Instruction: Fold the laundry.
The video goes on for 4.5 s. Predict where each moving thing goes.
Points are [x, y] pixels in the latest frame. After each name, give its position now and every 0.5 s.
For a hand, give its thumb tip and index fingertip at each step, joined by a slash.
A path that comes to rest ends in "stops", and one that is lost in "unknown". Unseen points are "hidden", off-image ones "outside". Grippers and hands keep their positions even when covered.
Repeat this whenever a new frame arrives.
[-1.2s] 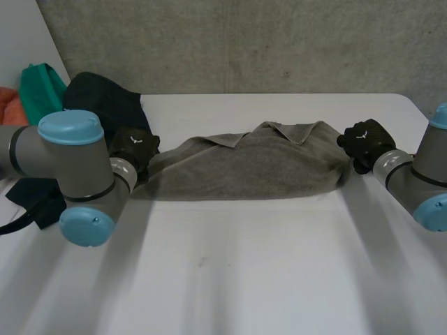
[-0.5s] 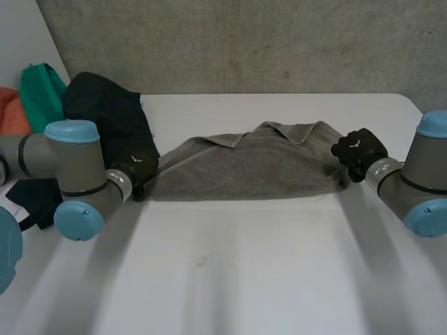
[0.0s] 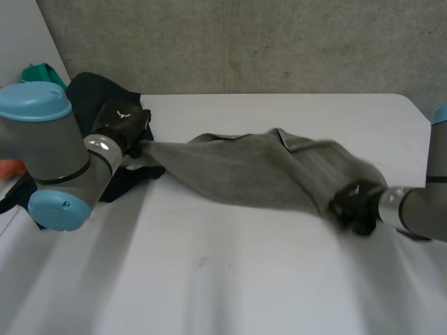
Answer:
grey towel: [264, 171] [264, 171] [237, 155] [219, 91] [257, 145] [258, 152] [258, 160] [278, 164] [272, 99] [262, 110]
left robot hand: [138, 151]/[145, 141] [159, 100]/[168, 82] [153, 94]/[166, 70] [128, 72]/[137, 52] [147, 163]/[155, 150] [142, 177]/[151, 164] [138, 190]/[147, 177] [123, 171]/[134, 158] [127, 54]/[134, 42] [136, 117]/[143, 103]
right robot hand: [351, 226]/[332, 211] [340, 175]/[310, 121] [287, 141]/[265, 102] [336, 36]/[329, 26] [340, 141]/[332, 125] [354, 163]/[348, 149] [367, 185]/[364, 173] [443, 255]/[423, 241] outside [417, 112]/[409, 100]

